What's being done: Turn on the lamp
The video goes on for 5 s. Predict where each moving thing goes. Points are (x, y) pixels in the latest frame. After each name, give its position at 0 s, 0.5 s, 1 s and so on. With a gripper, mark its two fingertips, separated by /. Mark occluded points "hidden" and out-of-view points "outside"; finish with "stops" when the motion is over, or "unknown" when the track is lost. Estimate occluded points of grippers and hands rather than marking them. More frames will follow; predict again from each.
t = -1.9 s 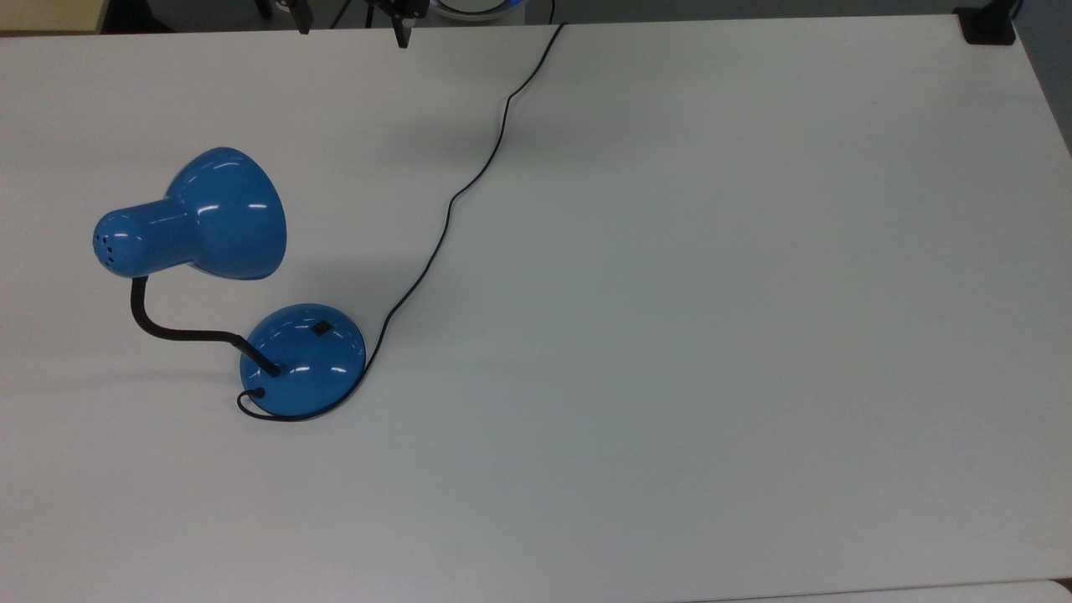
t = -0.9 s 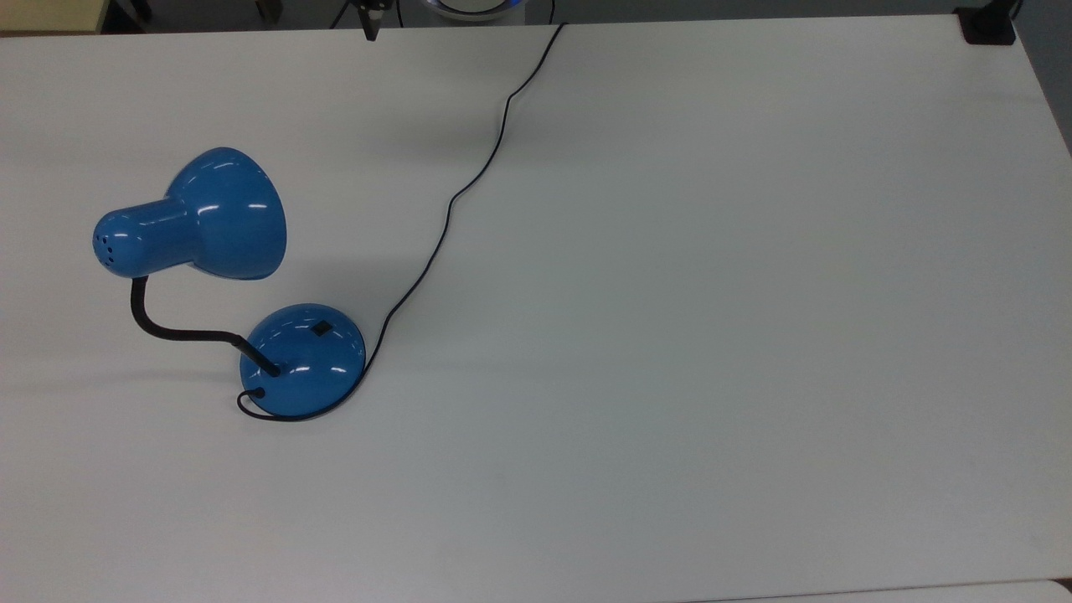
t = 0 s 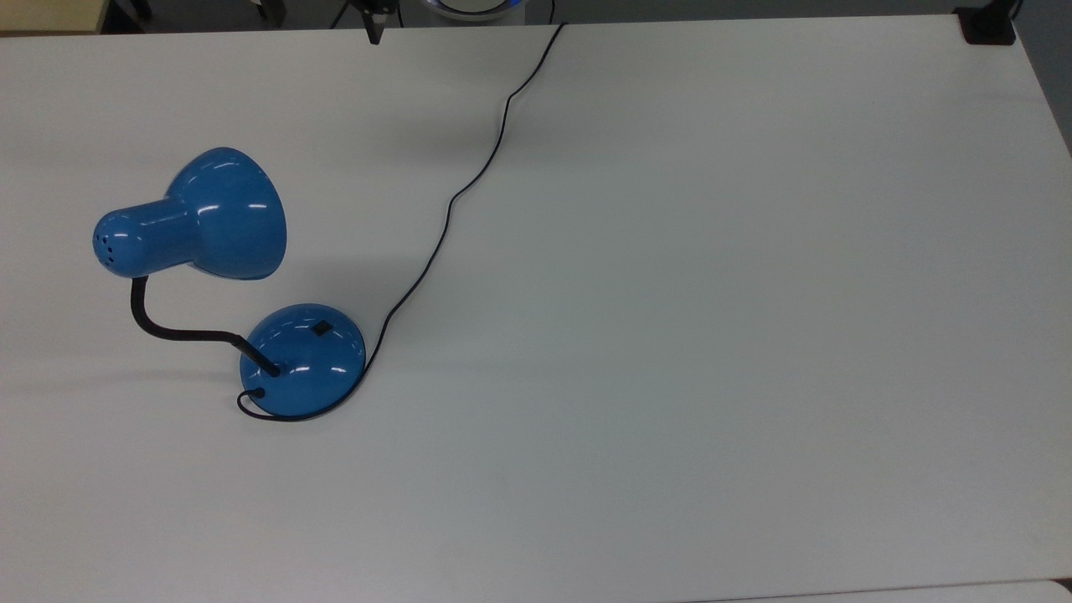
gripper: (284, 25)/(371, 37) (288, 27)/(369, 38) (332, 74)/(346, 75) (371, 161)/(372, 161) (367, 225)/(368, 225) (361, 277)/(361, 277) (356, 296)/(357, 296) (349, 312)/(349, 312) (325, 320)/(326, 320) (322, 331)/(323, 332) (315, 334)/(315, 335)

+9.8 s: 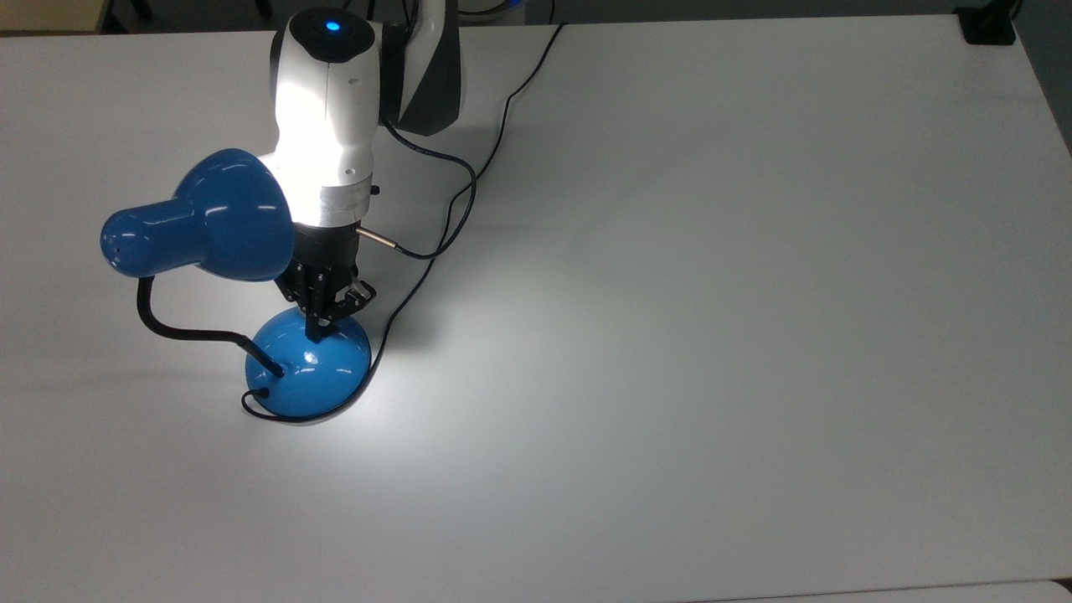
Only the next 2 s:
gripper: (317, 337)/(318, 338) (324, 306)/(325, 307) (358, 235)/(359, 235) (379, 115)/(416, 126) (332, 51)/(416, 61)

